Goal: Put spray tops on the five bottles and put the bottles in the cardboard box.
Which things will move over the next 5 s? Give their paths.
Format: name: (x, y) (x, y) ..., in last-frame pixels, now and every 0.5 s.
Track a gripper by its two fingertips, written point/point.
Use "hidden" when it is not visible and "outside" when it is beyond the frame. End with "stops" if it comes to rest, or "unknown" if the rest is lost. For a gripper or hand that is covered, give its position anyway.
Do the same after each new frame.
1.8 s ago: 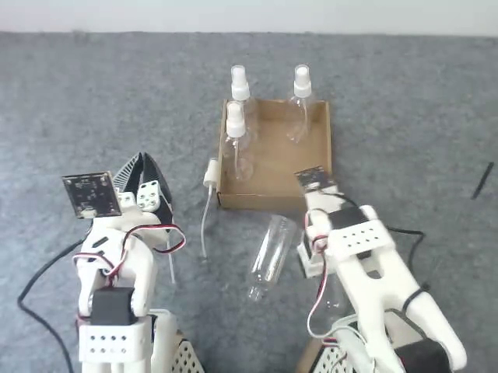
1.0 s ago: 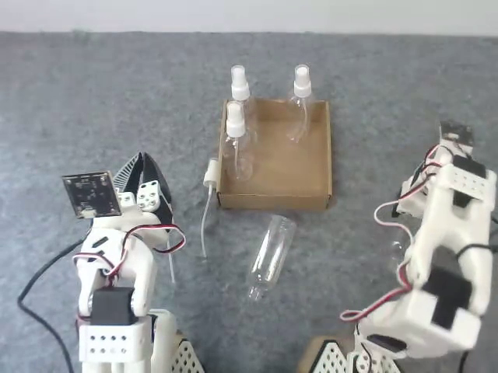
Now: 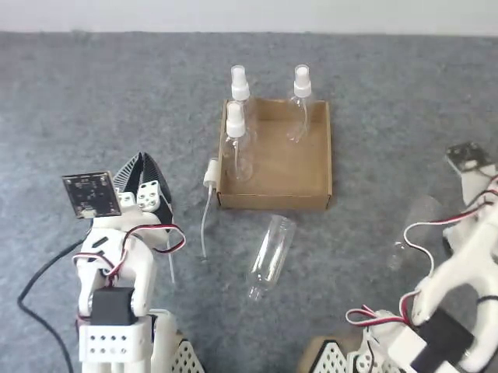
clear plastic bottle: (413, 232) hidden (402, 220) (398, 215) (396, 217) (395, 218) (400, 219) (430, 217) (433, 215) hidden hidden
left gripper: (140, 152)/(146, 152) (140, 152)/(146, 152) (140, 152)/(146, 152) (140, 152)/(146, 152) (140, 152)/(146, 152) (140, 152)/(146, 152) (138, 152)/(144, 152) (132, 158)/(142, 158) (144, 183)/(162, 182) (151, 192)/(169, 192) (158, 194)/(174, 194)
right gripper: (447, 247)/(470, 233) (406, 256)/(430, 228) (387, 242)/(408, 210) (391, 225)/(407, 198) (392, 230)/(410, 203) (393, 235)/(413, 208) (397, 238)/(421, 212) (412, 233)/(445, 217) (417, 229)/(449, 219) (417, 237)/(449, 225) (416, 238)/(448, 225)

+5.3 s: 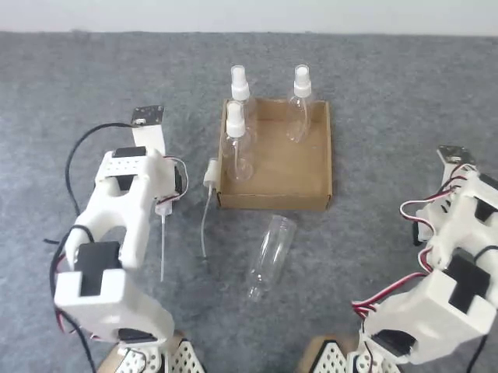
white spray top with tube: (163, 224) (163, 235) (167, 238) (167, 239) (167, 240) (167, 240) (167, 240) (167, 241) (167, 237) (170, 229) (170, 226)
left gripper: (157, 194)/(174, 194) (160, 203)/(175, 204) (162, 209)/(177, 210) (163, 210)/(177, 211) (163, 211)/(177, 212) (163, 211)/(177, 212) (163, 212)/(177, 212) (163, 212)/(177, 213) (163, 207)/(177, 208) (166, 198)/(182, 199) (168, 195)/(183, 197)
right gripper: (415, 240)/(447, 227) (412, 240)/(445, 227) (408, 241)/(441, 228) (403, 247)/(435, 231) (405, 243)/(437, 226) (407, 239)/(438, 222) (401, 241)/(431, 222) (389, 242)/(418, 224) stops

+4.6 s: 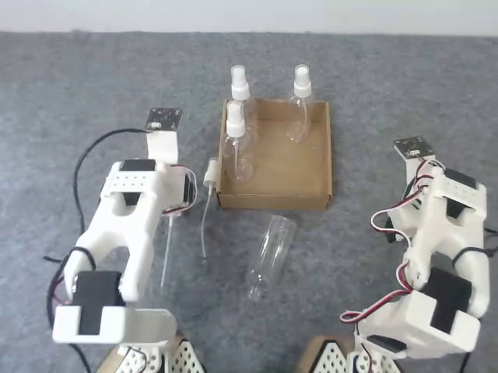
clear plastic bottle: hidden hidden hidden hidden hidden (255, 165) (222, 218) (217, 225) (218, 225) (219, 226) (220, 221)
white spray top with tube: (170, 227) (170, 226) (170, 225) (165, 218) (140, 189) (95, 157) (78, 142) (124, 130) (147, 134) (163, 147) (184, 160)
left gripper: (167, 196)/(183, 197) (168, 195)/(183, 197) (170, 194)/(183, 196) (164, 187)/(178, 188) (130, 153)/(149, 151) (76, 118)/(100, 113) (33, 104)/(60, 92) (87, 89)/(115, 79) (114, 93)/(139, 84) (137, 104)/(159, 97) (163, 119)/(185, 115)
right gripper: (389, 239)/(420, 226) (389, 239)/(420, 226) (389, 239)/(420, 226) (380, 232)/(411, 218) (332, 193)/(366, 178) (244, 185)/(274, 162) (202, 223)/(230, 197) (188, 232)/(213, 197) (188, 231)/(215, 195) (189, 232)/(217, 197) (191, 226)/(222, 192)

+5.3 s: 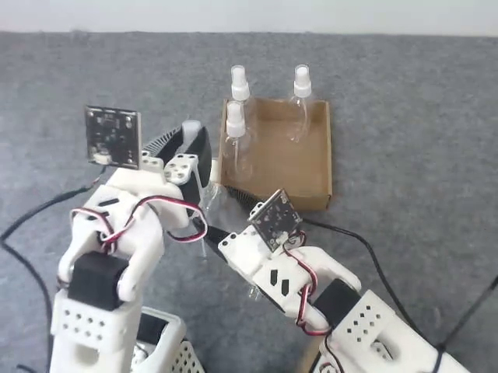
clear plastic bottle: (220, 215) (220, 214) (217, 211) (217, 211) (217, 211) (217, 211) (217, 211) (249, 187) (251, 160) (224, 149) (227, 163)
white spray top with tube: (200, 167) (202, 174) (202, 176) (201, 175) (203, 181) (204, 183) (204, 183) (240, 154) (244, 125) (212, 114) (217, 129)
left gripper: (182, 127)/(204, 126) (184, 137)/(206, 137) (159, 121)/(184, 124) (152, 113)/(174, 113) (170, 127)/(192, 131) (167, 131)/(188, 135) (120, 145)/(142, 143) (156, 168)/(178, 170) (173, 180)/(216, 192) (178, 181)/(237, 207) (187, 182)/(244, 216)
right gripper: (193, 220)/(225, 186) (192, 218)/(223, 185) (191, 209)/(226, 182) (191, 209)/(226, 182) (191, 209)/(226, 182) (191, 209)/(226, 182) (191, 208)/(226, 181) (224, 180)/(260, 160) (227, 154)/(267, 136) (199, 147)/(240, 126) (200, 160)/(241, 139)

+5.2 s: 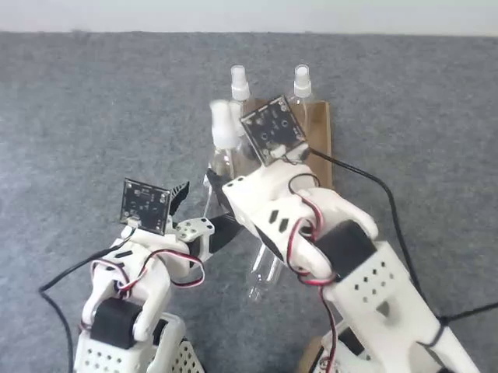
clear plastic bottle: (234, 173) (272, 157) (296, 140) (307, 133) (302, 138) (300, 145) (299, 144) (300, 144) stops
white spray top with tube: (227, 139) (268, 124) (296, 109) (310, 103) (304, 111) (303, 120) (302, 119) (302, 119) (302, 119) (303, 120) (307, 123)
left gripper: (188, 182)/(245, 218) (188, 182)/(248, 202) (164, 175)/(190, 183) (149, 171)/(155, 171) stops
right gripper: (207, 169)/(249, 148) (245, 151)/(286, 134) (272, 125)/(312, 118) (287, 113)/(325, 111) (283, 119)/(319, 117) (282, 127)/(316, 124) (282, 126)/(316, 124) (283, 126)/(316, 123) (282, 127)/(317, 122) (282, 128)/(318, 123) (283, 130)/(323, 124)

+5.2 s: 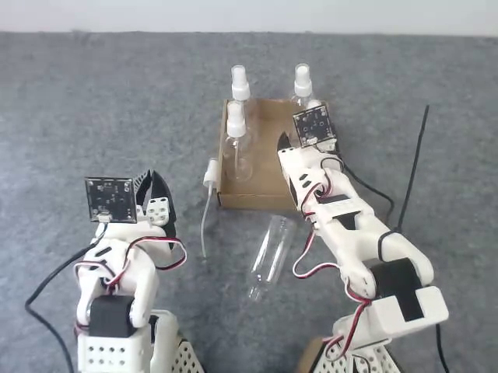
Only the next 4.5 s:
clear plastic bottle: (271, 256) (271, 256) (271, 256) (271, 256) (271, 256) (272, 255) (274, 254) (279, 253) (287, 251) (290, 251)
right gripper: (283, 131)/(324, 125) (280, 147)/(323, 138) (276, 162)/(321, 152) (261, 214)/(302, 199) (249, 256)/(287, 240) (254, 260)/(289, 247) (258, 263)/(290, 251) (265, 264)/(295, 252) (275, 264)/(303, 248) (281, 267)/(305, 244)

